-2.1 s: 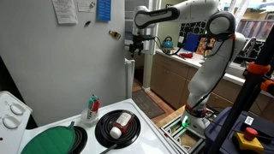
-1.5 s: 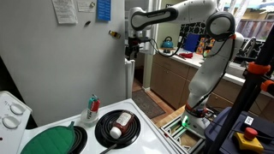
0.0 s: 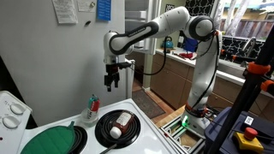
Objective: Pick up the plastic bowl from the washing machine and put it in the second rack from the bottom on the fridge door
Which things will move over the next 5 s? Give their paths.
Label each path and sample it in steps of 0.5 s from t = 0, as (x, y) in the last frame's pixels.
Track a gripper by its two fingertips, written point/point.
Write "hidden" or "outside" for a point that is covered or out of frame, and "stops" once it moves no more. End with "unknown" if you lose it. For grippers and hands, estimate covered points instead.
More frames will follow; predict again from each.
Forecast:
clear plastic bowl: (89, 118) (89, 119) (89, 120) (89, 120) (89, 121) (89, 120) (90, 118) (91, 106) (98, 95) (107, 86) (121, 71)
green, red and white packet: (92, 109) (90, 110) (88, 111) (88, 112) (88, 113) (88, 112) (90, 110) (90, 98) (95, 87) (104, 79) (117, 65)
gripper: (116, 87)/(110, 91) (108, 98)/(101, 103) (102, 101)/(95, 106) (101, 105)/(93, 109) (102, 109)/(94, 114) (98, 113)/(94, 115) (96, 112)/(95, 113) (95, 104)/(94, 104) (108, 85)/(106, 86) (116, 81)/(115, 82) (124, 68)/(123, 69)

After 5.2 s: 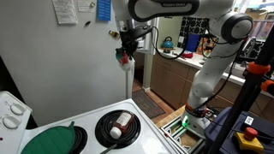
clear plastic bowl: (126, 64) (132, 55) (137, 46) (141, 35) (143, 34) (143, 30) (143, 26) (142, 22) (139, 19) (137, 13) (136, 9)
green, red and white packet: (123, 59) (128, 50) (133, 42) (138, 32) (139, 31) (139, 27) (138, 22) (138, 18) (135, 15) (133, 10) (132, 5)
gripper: (132, 59)/(130, 60) (140, 47)/(139, 48) (142, 42)/(141, 43) (148, 31)/(147, 32) (150, 30)/(148, 30) (150, 22)/(149, 23) (150, 20)/(148, 20) (149, 20)/(147, 20) (146, 18)/(144, 18) (143, 13)/(142, 13) (142, 9)/(140, 9)

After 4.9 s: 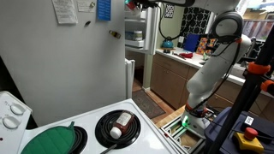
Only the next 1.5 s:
clear plastic bowl: (136, 10) (136, 7) (137, 4) (136, 4)
green, red and white packet: (132, 6) (133, 3) (134, 1) (133, 1)

